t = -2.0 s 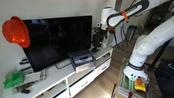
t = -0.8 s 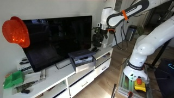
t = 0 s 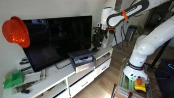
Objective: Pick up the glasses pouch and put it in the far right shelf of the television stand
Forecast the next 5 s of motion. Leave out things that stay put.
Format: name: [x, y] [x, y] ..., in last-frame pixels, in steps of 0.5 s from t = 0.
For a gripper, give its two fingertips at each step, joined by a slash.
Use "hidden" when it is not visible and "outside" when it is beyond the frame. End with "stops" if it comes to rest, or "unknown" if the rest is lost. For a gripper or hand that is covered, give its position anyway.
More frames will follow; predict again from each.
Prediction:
gripper: [102, 41]/[100, 44] [102, 45]/[100, 48] [100, 48]/[98, 51] [99, 48]/[97, 51] [100, 49]/[97, 52] [99, 50]/[96, 53] [97, 51]/[95, 54] [97, 50]/[95, 53] stops

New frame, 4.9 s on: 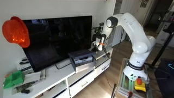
black glasses pouch: [95, 50] [95, 50] [95, 50] [97, 50] [100, 51] [103, 51] [103, 51] [104, 53] [105, 57] [106, 60] [106, 60]
gripper: [96, 50]/[96, 54] [95, 52]/[95, 54] [95, 53]/[95, 53] [96, 53]/[96, 53] [99, 53]/[99, 53] [102, 53]/[102, 53] [102, 53]/[102, 53] [103, 54]/[103, 54] [107, 60]/[107, 60] [106, 63]/[106, 63] [106, 63]/[106, 63]

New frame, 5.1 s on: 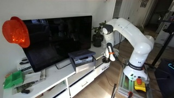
black glasses pouch: [106, 60] [105, 62] [104, 63] [103, 63] [101, 62] [100, 62] stops
gripper: [106, 63]/[106, 63] [107, 64]/[107, 64] [105, 65]/[105, 65] [103, 64]/[103, 64] [102, 64]/[102, 64] [100, 64]/[101, 64] [99, 64]/[99, 64] [98, 63]/[98, 63] [98, 63]/[98, 63] [98, 63]/[99, 64] [98, 62]/[100, 65]

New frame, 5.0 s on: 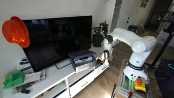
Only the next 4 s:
gripper: [98, 62]/[100, 65] [98, 62]/[100, 65] [100, 63]/[101, 66] [101, 64]/[102, 67] [104, 62]/[104, 66] [107, 58]/[107, 62] [107, 57]/[107, 61] [108, 55]/[107, 59] [110, 52]/[108, 56]

